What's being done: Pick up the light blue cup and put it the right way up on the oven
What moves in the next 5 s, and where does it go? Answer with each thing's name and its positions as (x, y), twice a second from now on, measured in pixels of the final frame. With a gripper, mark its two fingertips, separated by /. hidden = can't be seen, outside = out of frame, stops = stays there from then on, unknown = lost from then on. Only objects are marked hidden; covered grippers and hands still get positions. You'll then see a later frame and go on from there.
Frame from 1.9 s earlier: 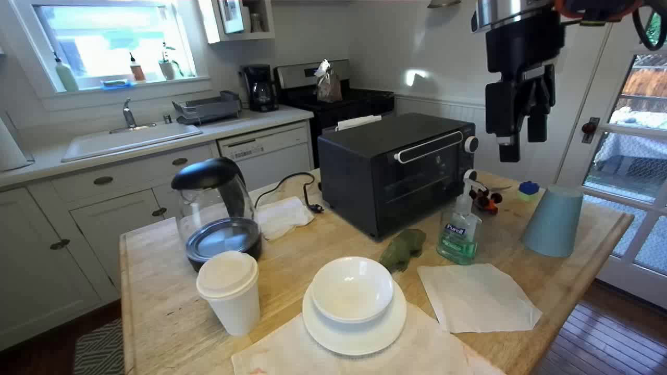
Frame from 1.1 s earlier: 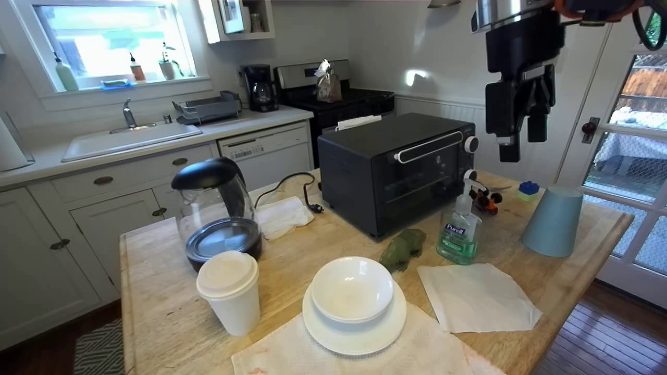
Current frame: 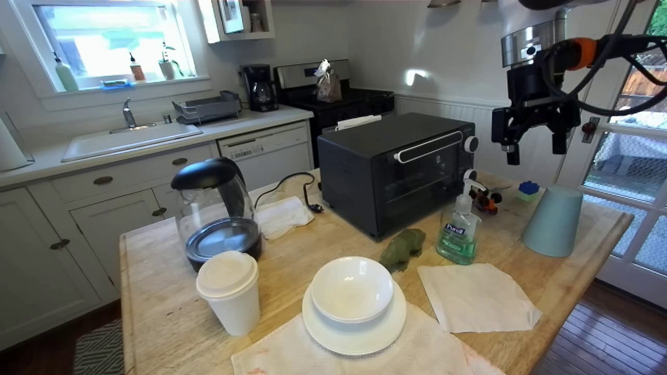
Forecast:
gripper: (558, 155)/(515, 165) (578, 164)/(531, 172) (581, 180)/(531, 182) (574, 187)/(524, 187) (573, 185)/(524, 187) (577, 185)/(528, 188) (585, 197)/(535, 202) (591, 201)/(541, 207) (585, 205)/(548, 209) (594, 204)/(553, 204) (595, 202)/(552, 197)

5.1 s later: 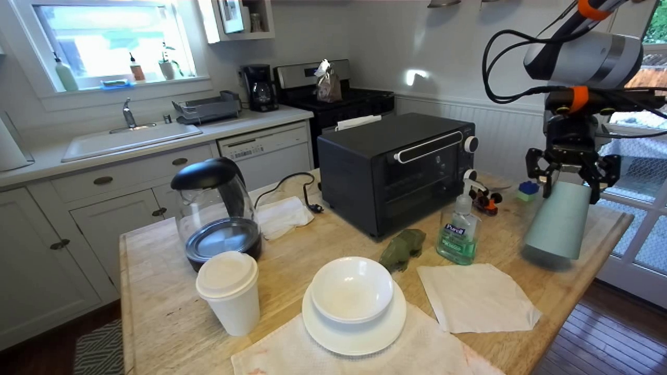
light blue cup: (559, 221) (549, 220) (547, 220) (545, 221) (547, 221) (546, 223) (546, 225) (545, 227) (529, 227) (508, 221) (501, 217)
gripper: (592, 202)/(550, 197) (582, 203)/(540, 195) (578, 205)/(537, 196) (578, 204)/(538, 196) (579, 204)/(539, 196) (573, 208)/(536, 201) (569, 217)/(533, 210) (563, 217)/(528, 212) (562, 196)/(514, 192) (581, 171)/(533, 173) (567, 168)/(525, 170)

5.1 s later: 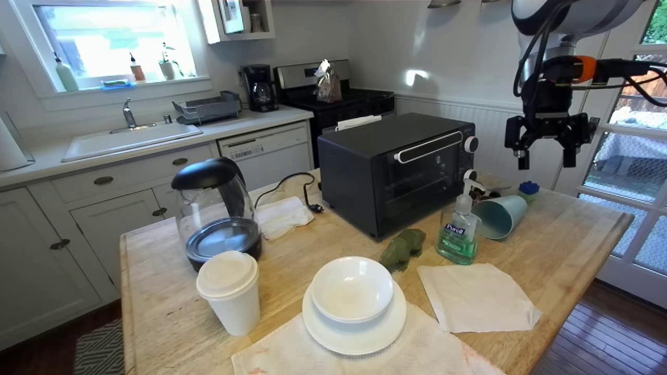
light blue cup: (500, 217) (500, 217) (500, 217) (500, 217) (500, 217) (500, 216) (501, 214) (503, 213) (504, 213) (503, 209) (501, 201)
gripper: (568, 168)/(525, 170) (562, 172)/(526, 176) (532, 181)/(509, 189) (527, 186)/(512, 200) (517, 182)/(509, 202) (512, 186)/(503, 209) (517, 180)/(507, 205) (518, 182)/(505, 208) (516, 185)/(497, 209) (516, 195)/(502, 212) (509, 188)/(503, 195)

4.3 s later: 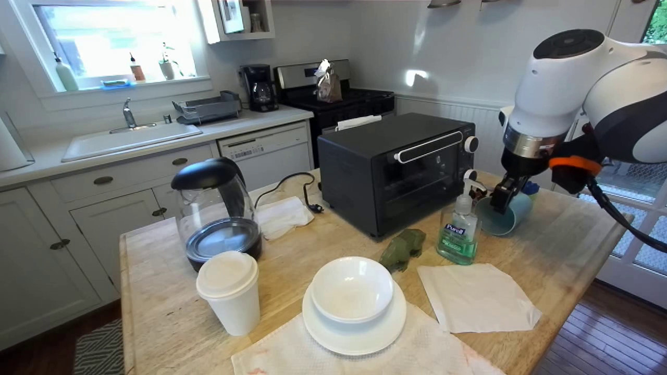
light blue cup: (504, 213) (502, 205) (500, 197) (499, 193) (503, 186) (508, 170) (511, 150) (509, 151) (491, 111) (467, 107) (444, 103)
gripper: (517, 188)/(499, 211) (514, 193)/(503, 205) (506, 185)/(504, 187) (508, 186)/(506, 188) (514, 183)/(512, 184) (518, 166)/(516, 167) (521, 146)/(520, 147) (520, 147)/(519, 148) (501, 111)/(499, 111) (475, 87)/(473, 87) (450, 96)/(448, 96)

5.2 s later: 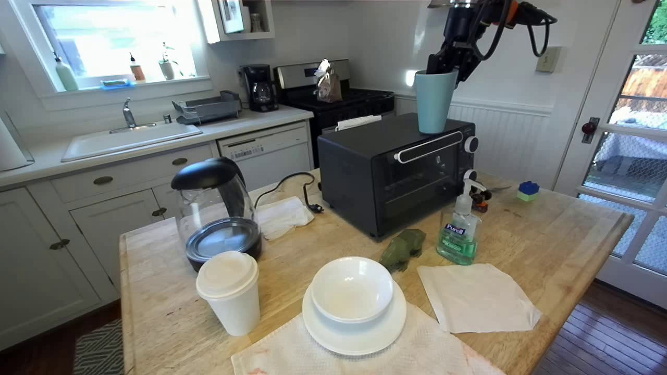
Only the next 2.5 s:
gripper: (445, 101)/(443, 101) (440, 102)/(435, 103) (446, 94)/(426, 95) (449, 86)/(421, 86) (450, 70)/(423, 70) (465, 38)/(441, 38)

